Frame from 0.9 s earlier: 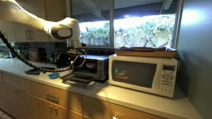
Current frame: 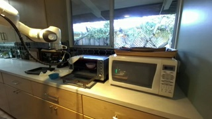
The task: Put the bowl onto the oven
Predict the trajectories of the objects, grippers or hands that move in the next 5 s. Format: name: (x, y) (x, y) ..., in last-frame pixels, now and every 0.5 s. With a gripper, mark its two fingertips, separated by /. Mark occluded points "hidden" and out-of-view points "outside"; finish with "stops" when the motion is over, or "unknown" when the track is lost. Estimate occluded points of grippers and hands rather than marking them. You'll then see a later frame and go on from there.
small blue bowl: (54, 76) (54, 76) (54, 76) (54, 76) (54, 76) (54, 76) (54, 76) (54, 71) (55, 55) (57, 51) (69, 46)
gripper: (62, 67)/(51, 67) (54, 70)/(43, 70) (59, 69)/(50, 69) (62, 71)/(54, 72) (59, 72)/(51, 72) (59, 75)/(53, 74) (58, 76)/(57, 76) (58, 72)/(57, 72) (60, 55)/(60, 54) (61, 51)/(60, 50) (75, 45)/(75, 44)

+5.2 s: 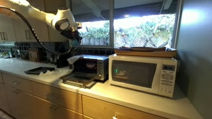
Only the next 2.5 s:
small blue bowl: (74, 44) (78, 44) (90, 50) (93, 52) (93, 53) (94, 55)
gripper: (80, 43)/(79, 43) (83, 44)/(82, 44) (92, 50)/(92, 50) (94, 53)/(94, 53) (95, 54)/(95, 54) (96, 56)/(95, 54)

